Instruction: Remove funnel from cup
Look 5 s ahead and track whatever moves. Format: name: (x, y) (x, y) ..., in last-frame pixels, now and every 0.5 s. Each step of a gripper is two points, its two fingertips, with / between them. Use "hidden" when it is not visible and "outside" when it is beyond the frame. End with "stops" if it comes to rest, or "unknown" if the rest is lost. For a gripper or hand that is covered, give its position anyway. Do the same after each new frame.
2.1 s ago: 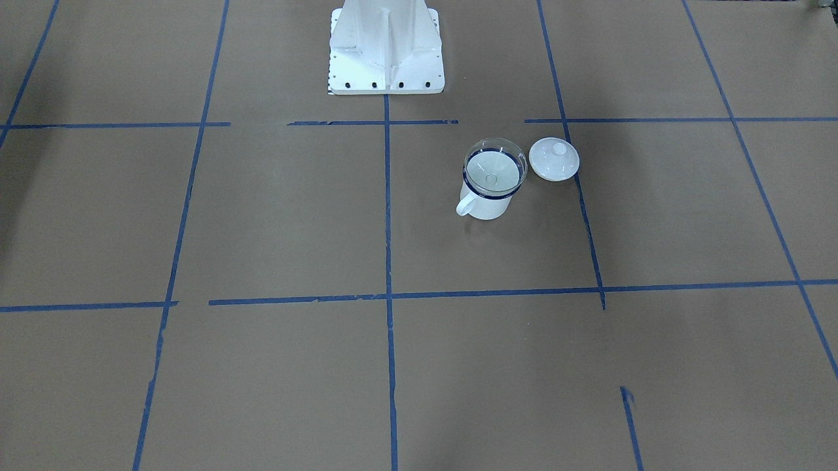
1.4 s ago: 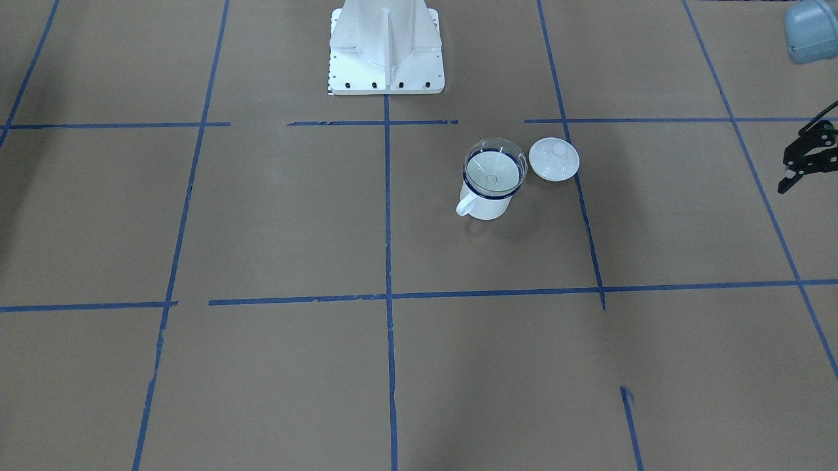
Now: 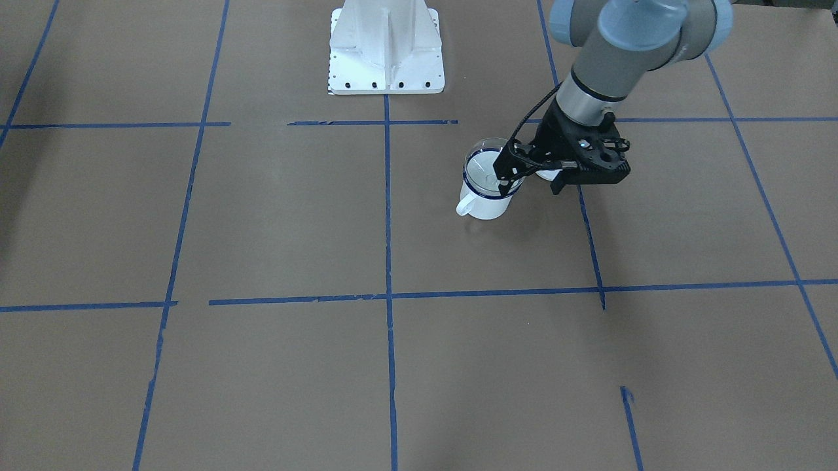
clear plastic funnel: (494, 170) (494, 170) (494, 170) (496, 168) (500, 163) (516, 174) (548, 253) (579, 333) (590, 362) stops
robot's left gripper: (553, 193)/(505, 194) (507, 179)/(461, 183) (484, 180)/(451, 183) (477, 182)/(460, 184) (470, 176)/(468, 176) (488, 141)/(485, 141) (520, 213)/(519, 214) (582, 335)/(582, 337) (600, 376)/(600, 377) (590, 369)/(590, 374) (590, 340)/(581, 356)

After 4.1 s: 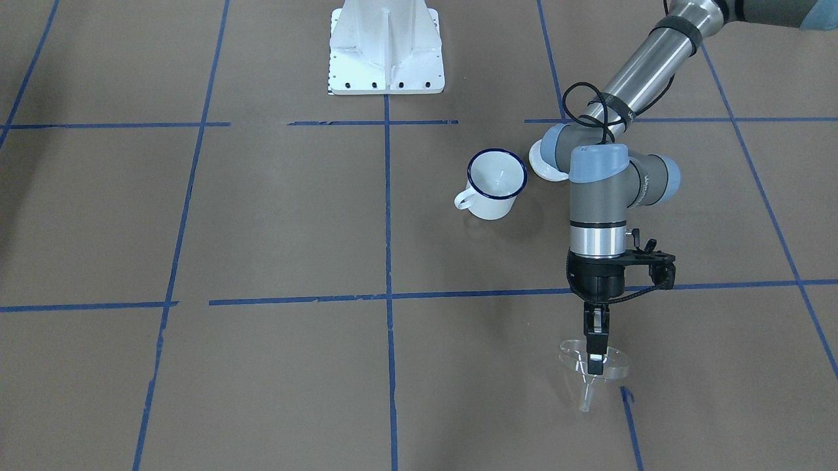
robot's left gripper: (596, 374)/(596, 375) (590, 366)/(589, 375) (594, 313)/(578, 329) (632, 203)/(594, 210) (620, 145)/(577, 146) (586, 134)/(545, 135) (574, 141)/(538, 143) (563, 145)/(538, 146) (565, 149)/(541, 150) (568, 154)/(548, 156) (567, 155)/(549, 156)

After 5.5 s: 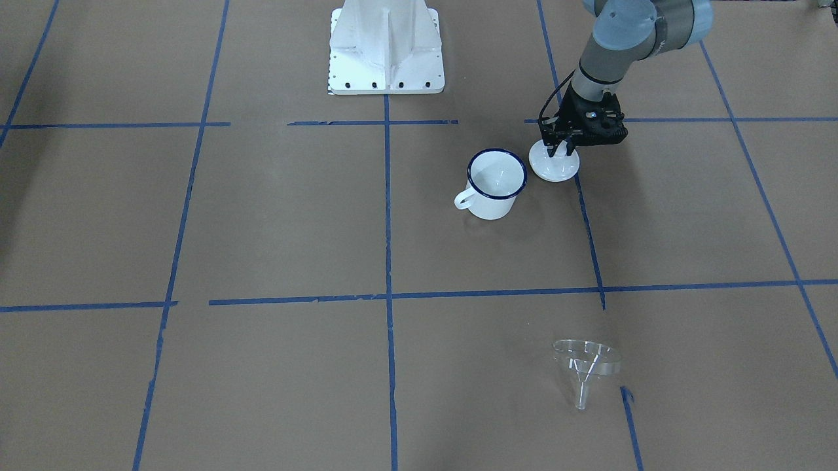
white round lid: (554, 160) (565, 160) (579, 159) (541, 166) (503, 173) (498, 174) stops
robot's left gripper: (566, 155)/(549, 156) (591, 157)/(575, 158) (591, 147)/(572, 150) (533, 161)/(515, 165) (510, 166)/(493, 170) (510, 165)/(493, 169) (506, 161)/(489, 165) (507, 159)/(491, 163) (509, 159)/(491, 164) (525, 151)/(484, 159) (624, 168)/(572, 166)

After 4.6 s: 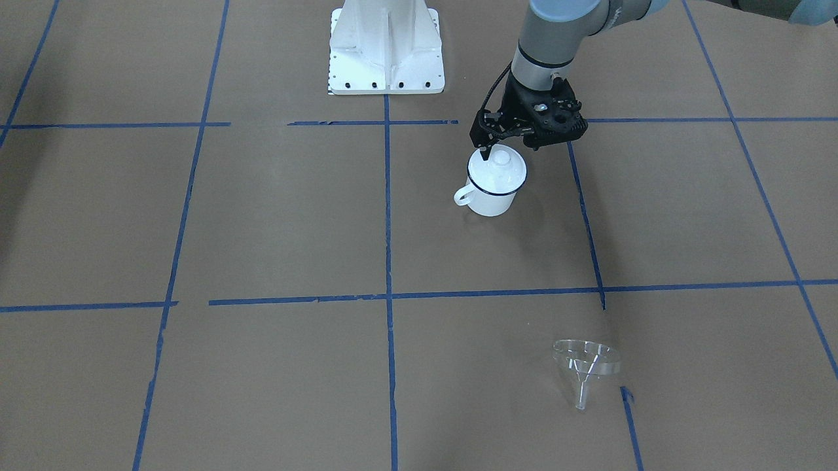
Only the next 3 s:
robot's left gripper: (530, 150)/(486, 158) (642, 171)/(590, 168) (821, 183)/(768, 172) outside outside stops

